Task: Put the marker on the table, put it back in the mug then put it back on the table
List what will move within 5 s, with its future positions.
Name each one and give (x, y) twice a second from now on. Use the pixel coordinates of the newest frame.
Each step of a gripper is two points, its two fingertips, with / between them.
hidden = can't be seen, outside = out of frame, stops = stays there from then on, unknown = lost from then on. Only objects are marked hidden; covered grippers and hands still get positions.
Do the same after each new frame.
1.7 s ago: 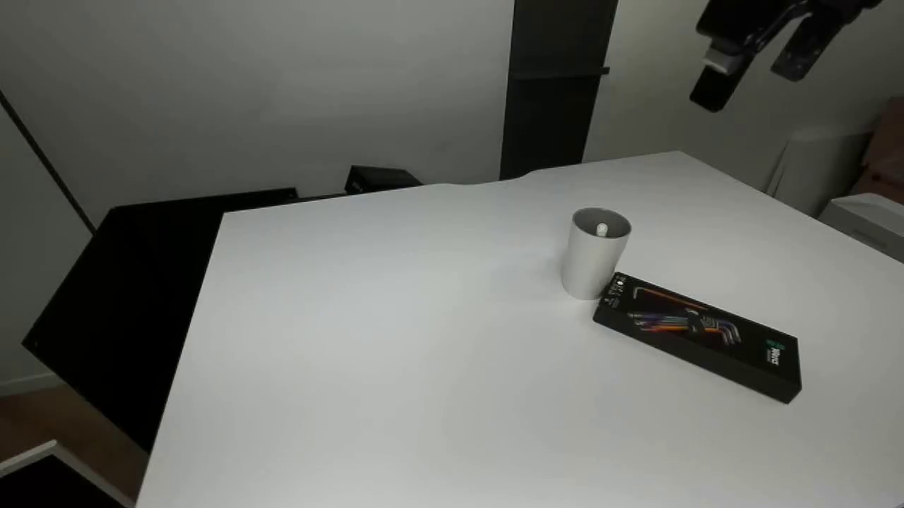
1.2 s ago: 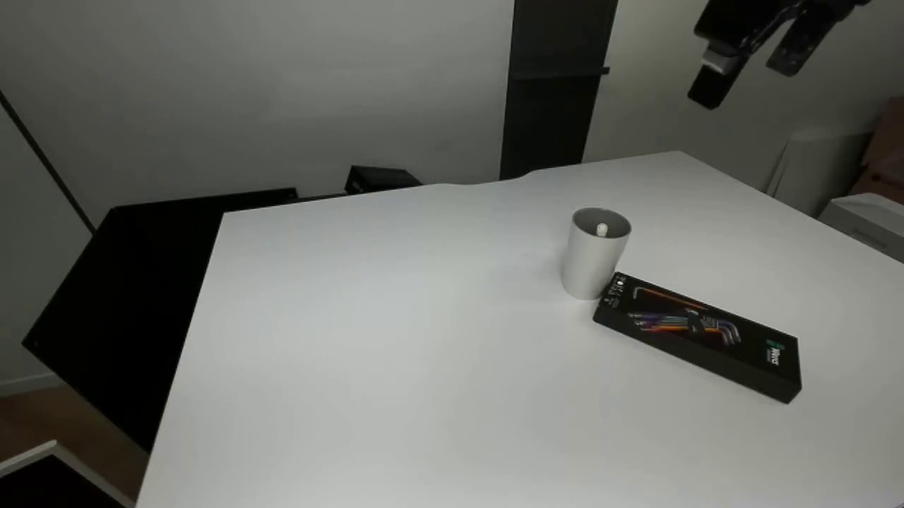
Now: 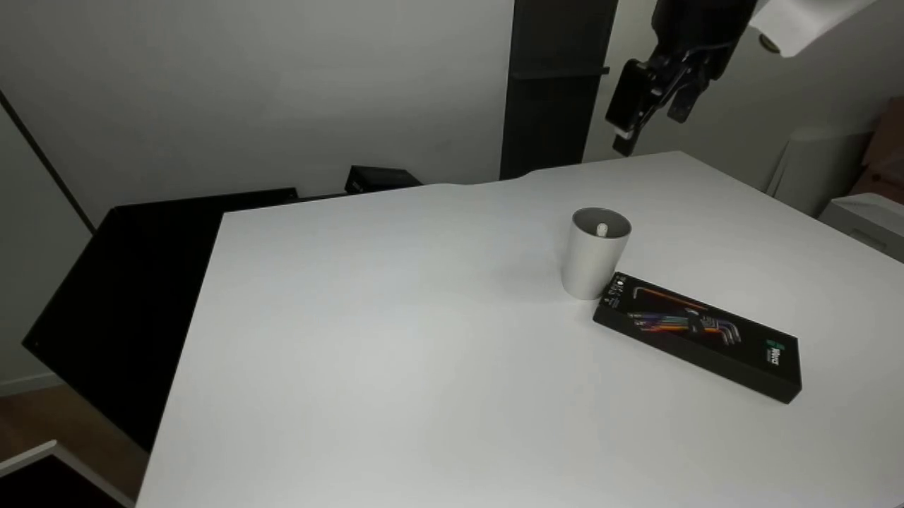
black and white marker: (592, 258) (592, 258) (592, 258) (592, 258) (592, 258) (592, 258) hidden (601, 231) (620, 186) (662, 142) (761, 158)
gripper: (672, 117)/(622, 148) (643, 150)/(596, 184) (635, 184)/(589, 218) (626, 195)/(580, 225) (624, 209)/(577, 237) (614, 221)/(584, 239) (607, 225)/(593, 233) (614, 197)/(600, 203) (627, 145)/(612, 152) (674, 97)/(656, 104) (777, 112)/(757, 118)

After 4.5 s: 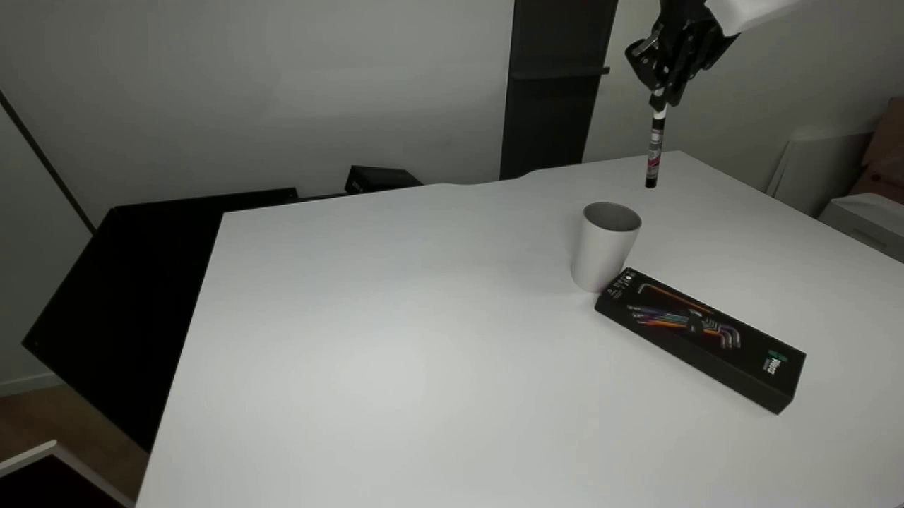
black and white marker: (655, 141) (755, 157) (811, 229) (864, 305) (873, 343) (873, 351) (869, 351) stops
gripper: (669, 99)/(652, 106) (770, 109)/(750, 116) (856, 172)/(832, 175) (891, 258)/(864, 257) outside/(872, 279) (877, 241)/(806, 239) (862, 235)/(780, 225) outside/(820, 251) outside/(823, 254) outside/(840, 261) outside/(856, 287)

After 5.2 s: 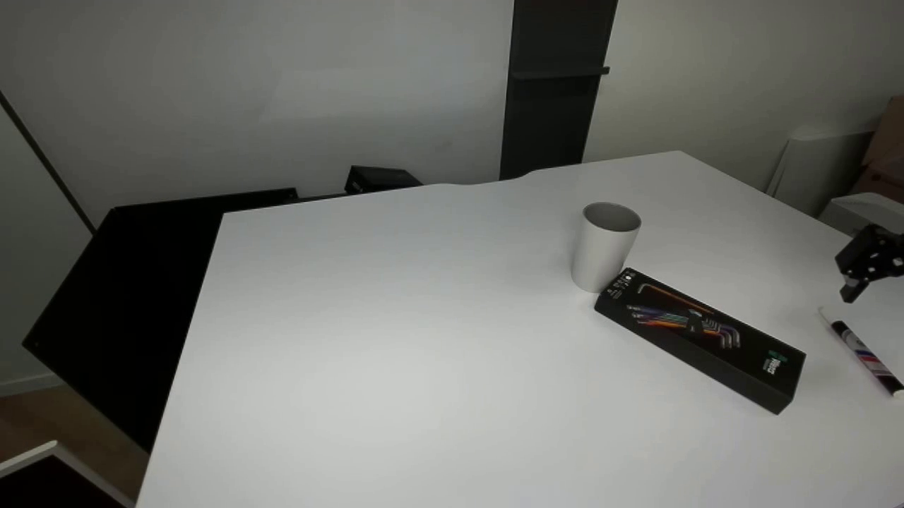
gripper: outside/(851, 295) outside/(839, 314) outside/(858, 336) outside/(877, 347) outside/(875, 349) outside/(865, 347) outside/(858, 346) outside/(858, 355) outside/(853, 356) outside/(854, 363) outside/(876, 366)

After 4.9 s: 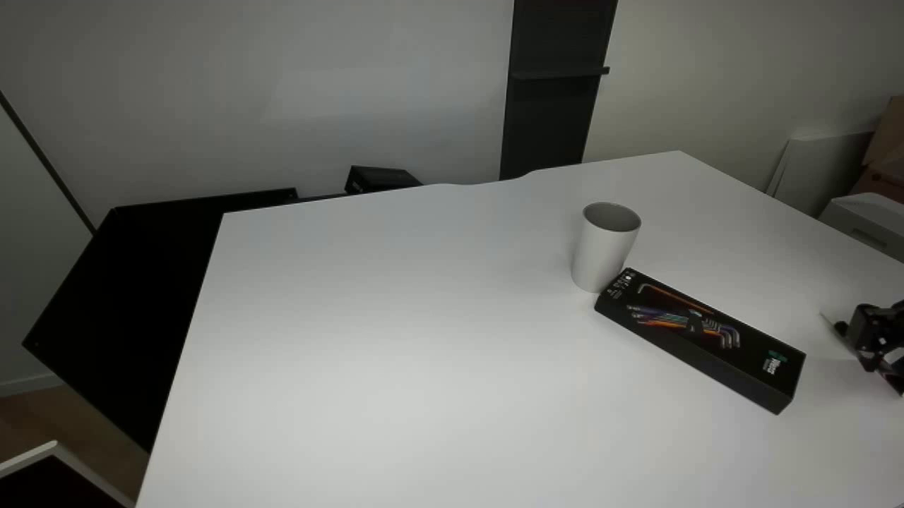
black and white marker: (864, 353) (875, 350) (871, 330) (864, 299) (841, 270) (796, 240) (752, 210) (699, 197) (646, 186) (615, 191) (625, 214)
gripper: (903, 371)/(865, 364) outside/(879, 365) (890, 344)/(862, 339) (884, 310)/(855, 304) (863, 276)/(833, 268) (810, 237)/(785, 223) (755, 220)/(736, 204) (706, 203)/(689, 187) (647, 195)/(632, 181) (616, 198)/(601, 183) (629, 220)/(614, 206)

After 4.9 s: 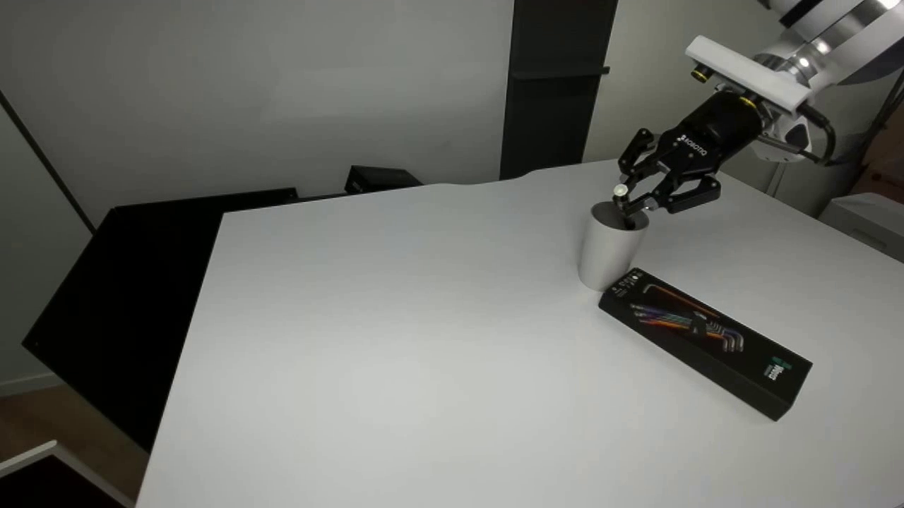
black and white marker: (626, 210) (618, 237) stops
gripper: (627, 218)/(613, 204) (635, 234)/(612, 213) (655, 241)/(606, 206) (691, 229)/(631, 204) (709, 215)/(646, 199) (709, 211)/(644, 200) (686, 214)/(622, 200) (680, 217)/(616, 204) (679, 224)/(615, 212) (674, 230)/(611, 219) (665, 229)/(603, 215)

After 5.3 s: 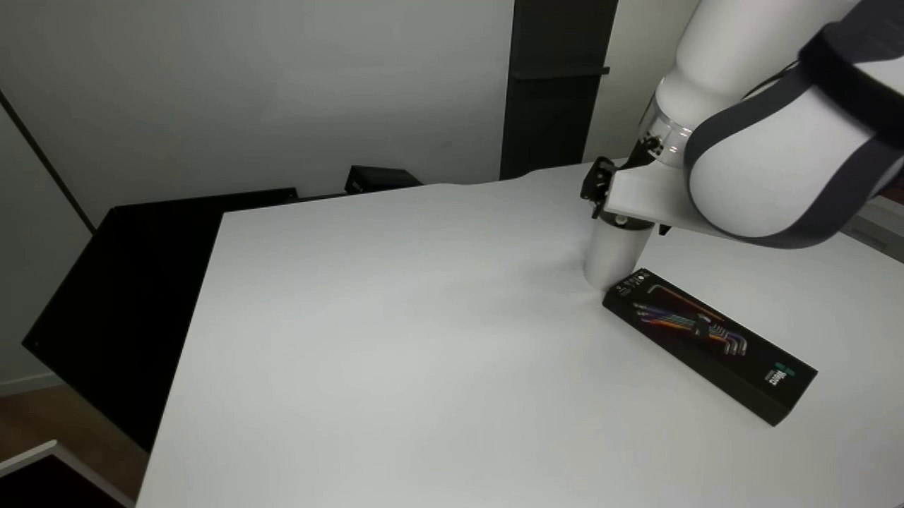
black and white marker: (616, 243) (610, 243) (607, 243) (607, 237) (610, 216) (617, 185) (628, 177) (608, 215) (593, 294) (604, 342) (606, 360)
gripper: (658, 227)/(597, 213) (643, 224)/(601, 214) (631, 218)/(613, 214) (632, 212)/(614, 208) (632, 185)/(613, 181) (642, 157)/(621, 152) (658, 140)/(636, 136) (634, 172)/(610, 170) (612, 254)/(586, 253) (616, 305)/(591, 306) (612, 306)/(588, 308)

